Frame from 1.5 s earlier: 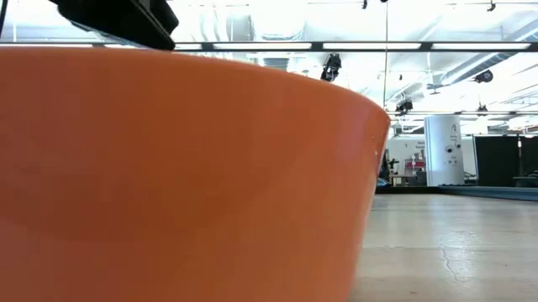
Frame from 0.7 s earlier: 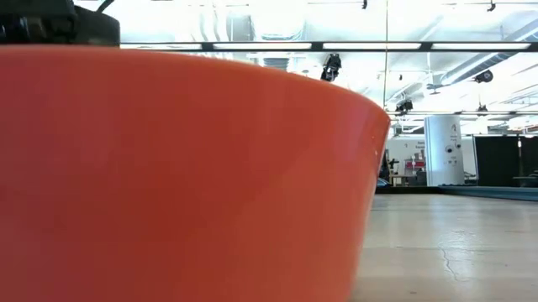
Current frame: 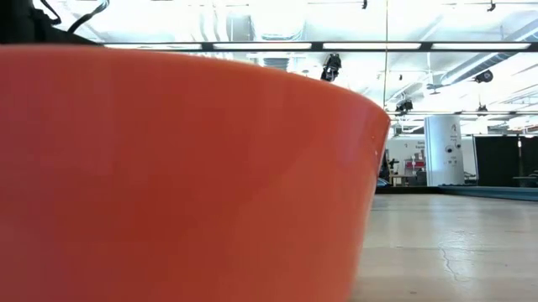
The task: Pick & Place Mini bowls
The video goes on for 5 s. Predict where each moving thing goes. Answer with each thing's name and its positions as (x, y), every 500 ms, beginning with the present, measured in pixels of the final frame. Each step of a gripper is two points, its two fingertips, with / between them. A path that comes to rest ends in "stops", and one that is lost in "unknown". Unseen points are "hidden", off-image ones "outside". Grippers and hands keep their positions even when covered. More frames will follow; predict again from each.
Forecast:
orange mini bowl: hidden hidden hidden hidden hidden hidden (220, 37) (261, 49) hidden hidden hidden
robot's left gripper: (50, 134)/(51, 133) (30, 148)/(37, 149) (18, 176)/(24, 177) (0, 179)/(1, 179) (40, 134)/(40, 134) (159, 26)/(159, 26) (230, 14)/(230, 14) (267, 55)/(267, 55) (268, 76)/(268, 76) (269, 80)/(269, 80) (269, 84)/(269, 84)

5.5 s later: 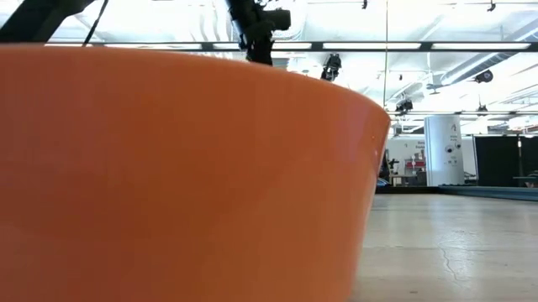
robot's left gripper: (271, 73)/(272, 72) (265, 44)/(265, 42) outside outside outside outside stops
robot's right gripper: outside outside outside outside outside outside outside outside outside outside (445, 18)/(445, 18)

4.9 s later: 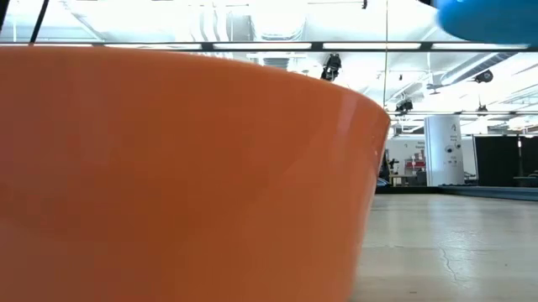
blue mini bowl: (498, 12) (395, 10) (351, 38) (336, 71) (333, 80) (330, 89) hidden hidden hidden hidden hidden
robot's left gripper: outside outside outside outside outside outside outside outside outside (227, 5)/outside (246, 36)/(241, 24)
robot's right gripper: (475, 25)/(475, 25) (381, 19)/(381, 19) (355, 48)/(355, 48) (336, 84)/(336, 84) (334, 92)/(334, 92) (335, 92)/(335, 92) (332, 90)/(335, 92) (333, 77)/(335, 79) (334, 24)/(334, 24) outside outside

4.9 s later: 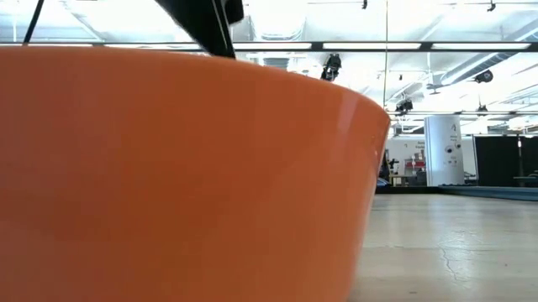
orange mini bowl: (164, 180) (164, 180) (151, 126) (118, 111) (141, 79) (200, 37) (248, 19) (263, 66) (262, 90) (261, 95) (263, 99)
robot's left gripper: (240, 27)/(235, 16) (253, 85)/(247, 70) (221, 143)/(214, 134) (199, 159)/(198, 158) (222, 58)/(222, 58) (236, 19)/(236, 19) (240, 20)/(240, 20) (256, 64)/(256, 64) (254, 86)/(254, 86) stops

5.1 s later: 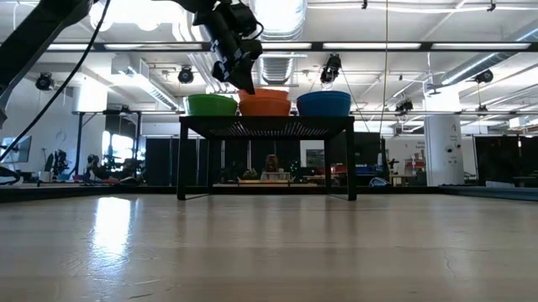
robot's left gripper: (251, 88)/(252, 88) (251, 79)/(253, 77) (261, 71)/(261, 71) (262, 88)/(262, 88) (246, 60)/(246, 60) (187, 12)/(187, 12) outside outside outside outside outside

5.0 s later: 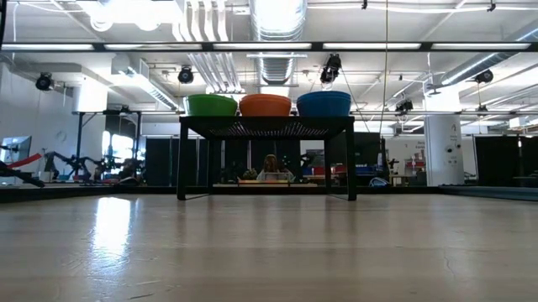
green mini bowl: hidden hidden hidden hidden hidden (79, 6) (125, 32) (171, 57) (208, 80) (208, 87) (207, 91)
robot's left gripper: outside outside outside outside outside (103, 5)/(103, 5) (185, 6)/(185, 6) (195, 41)/(195, 41) (205, 82)/(205, 82) (202, 88)/(202, 88) (201, 88)/(203, 87)

